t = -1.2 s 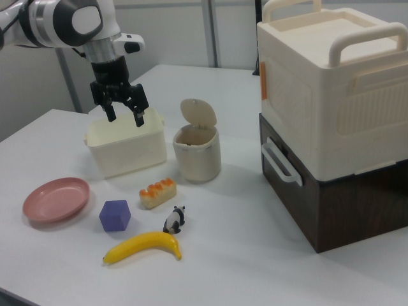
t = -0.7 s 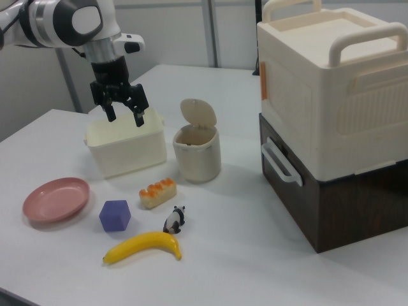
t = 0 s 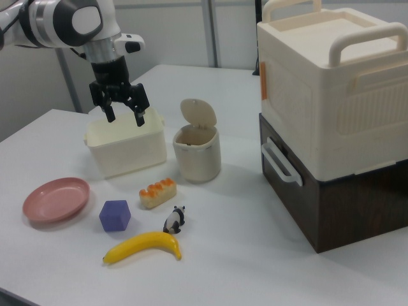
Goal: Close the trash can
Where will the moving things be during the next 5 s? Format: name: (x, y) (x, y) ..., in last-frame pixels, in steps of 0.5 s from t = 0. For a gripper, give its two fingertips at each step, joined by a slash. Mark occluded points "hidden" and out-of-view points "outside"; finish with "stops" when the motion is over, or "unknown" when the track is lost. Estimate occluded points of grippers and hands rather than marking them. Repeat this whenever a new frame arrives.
gripper: (142, 125)/(116, 122) (141, 127)/(119, 124) (130, 128)/(130, 128) (130, 128)/(130, 128) (133, 125)/(133, 125) (154, 106)/(153, 106) (173, 86)/(173, 86) (189, 76)/(189, 76) (199, 82)/(198, 82) (201, 98)/(201, 98) (198, 105)/(198, 105)

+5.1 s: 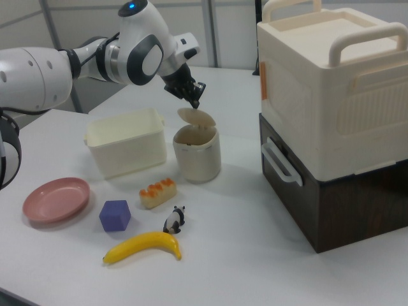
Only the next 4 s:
beige trash can lid: (197, 118) (195, 124) (195, 134) stops
gripper: (198, 107)/(198, 107) (198, 120)/(198, 120) (193, 142)/(193, 142) (193, 143)/(193, 143) (192, 139)/(192, 139) (169, 121)/(169, 121) (150, 120)/(150, 120) (135, 125)/(121, 124) (138, 121)/(111, 118)

